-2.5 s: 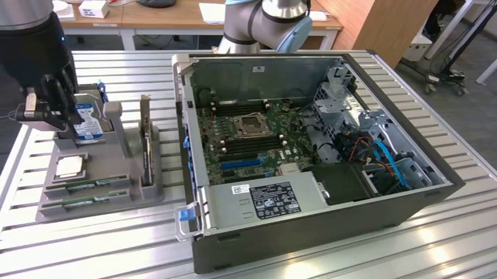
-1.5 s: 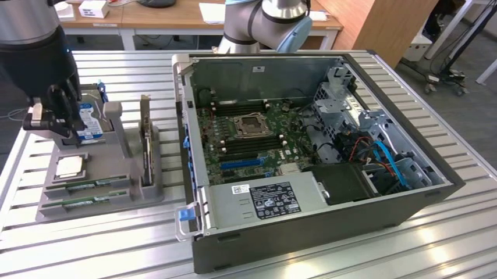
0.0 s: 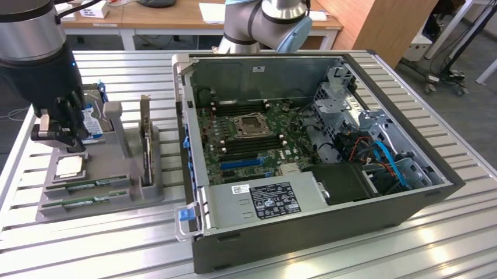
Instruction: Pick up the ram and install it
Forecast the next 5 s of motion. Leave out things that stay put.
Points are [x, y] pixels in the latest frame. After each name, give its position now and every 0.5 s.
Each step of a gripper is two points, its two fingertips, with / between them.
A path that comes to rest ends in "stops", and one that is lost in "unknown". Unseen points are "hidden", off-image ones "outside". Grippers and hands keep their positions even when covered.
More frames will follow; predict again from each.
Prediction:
gripper: [81, 137]/[77, 150] [81, 138]/[77, 151] [79, 142]/[75, 155] [79, 145]/[75, 158] [79, 146]/[75, 159] [80, 149]/[76, 161] [81, 151]/[78, 164] [81, 151]/[78, 164] [82, 152]/[78, 165] [83, 154]/[79, 166] [84, 156]/[80, 169]

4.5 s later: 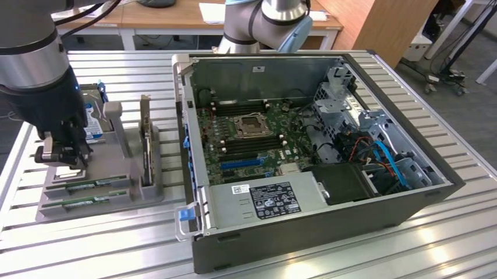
gripper: [83, 154]/[79, 166] [84, 156]/[80, 169] [85, 157]/[81, 170] [85, 158]/[81, 171] [84, 161]/[81, 174] [84, 161]/[81, 174] [85, 163]/[82, 176] [86, 164]/[82, 177] stops

